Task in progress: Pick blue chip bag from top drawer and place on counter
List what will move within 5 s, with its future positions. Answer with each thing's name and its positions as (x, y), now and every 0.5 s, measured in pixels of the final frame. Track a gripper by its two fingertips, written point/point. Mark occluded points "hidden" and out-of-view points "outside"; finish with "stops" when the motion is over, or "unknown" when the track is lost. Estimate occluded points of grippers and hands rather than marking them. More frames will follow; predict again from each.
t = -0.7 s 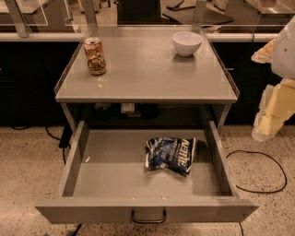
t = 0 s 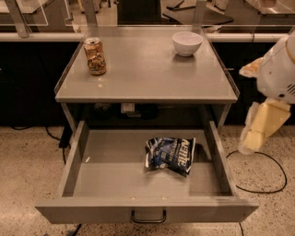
blue chip bag: (170, 155) (170, 155) (170, 155) (170, 155) (170, 155) (168, 156) (167, 157) (166, 157) (165, 157) (164, 158) (162, 158)
robot gripper: (241, 72)/(245, 150) (217, 94)/(219, 168) (200, 112)/(201, 178) (188, 126)/(190, 185) (181, 138)/(184, 190) (174, 135)/(177, 186) (167, 131)/(171, 182) (164, 132)/(168, 182) (154, 135)/(160, 183) (153, 140)/(158, 180) (154, 147)/(158, 170)

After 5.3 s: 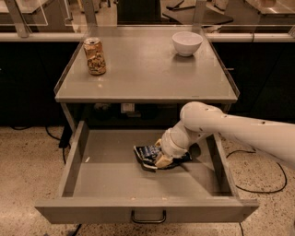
blue chip bag: (162, 156) (165, 151) (170, 136) (174, 118) (178, 100) (176, 88) (171, 81) (159, 79) (153, 77) stops
robot gripper: (155, 148)/(157, 165) (158, 143)/(159, 160) (161, 128)/(163, 145) (165, 108)/(167, 126) (169, 88)/(171, 107) (168, 75)/(170, 95) (164, 68)/(166, 88) (151, 68)/(154, 86) (145, 65)/(149, 83) (144, 63)/(149, 85) (142, 59)/(152, 92)

